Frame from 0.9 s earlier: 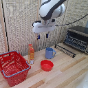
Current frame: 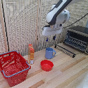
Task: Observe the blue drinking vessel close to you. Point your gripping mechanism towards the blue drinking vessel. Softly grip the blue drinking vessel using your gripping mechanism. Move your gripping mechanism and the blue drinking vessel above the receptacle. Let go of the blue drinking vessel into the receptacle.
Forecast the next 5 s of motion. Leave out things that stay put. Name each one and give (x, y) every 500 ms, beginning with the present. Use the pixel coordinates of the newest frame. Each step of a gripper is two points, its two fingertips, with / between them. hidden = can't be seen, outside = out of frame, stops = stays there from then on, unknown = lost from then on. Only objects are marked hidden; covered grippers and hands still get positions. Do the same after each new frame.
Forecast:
blue mug: (50, 53) (50, 53) (50, 53) (50, 53) (51, 52) (51, 45) (49, 36) (45, 29) (37, 27) (27, 32) (16, 43)
gripper: (54, 39)/(48, 40) (58, 44)/(52, 46) (57, 50)/(51, 51) (55, 51)/(51, 52) (53, 51)/(53, 51) (54, 45)/(53, 45) (52, 35)/(52, 35) (48, 28)/(48, 28) (41, 26)/(41, 26) (30, 31)/(30, 32) (19, 42)/(18, 42)

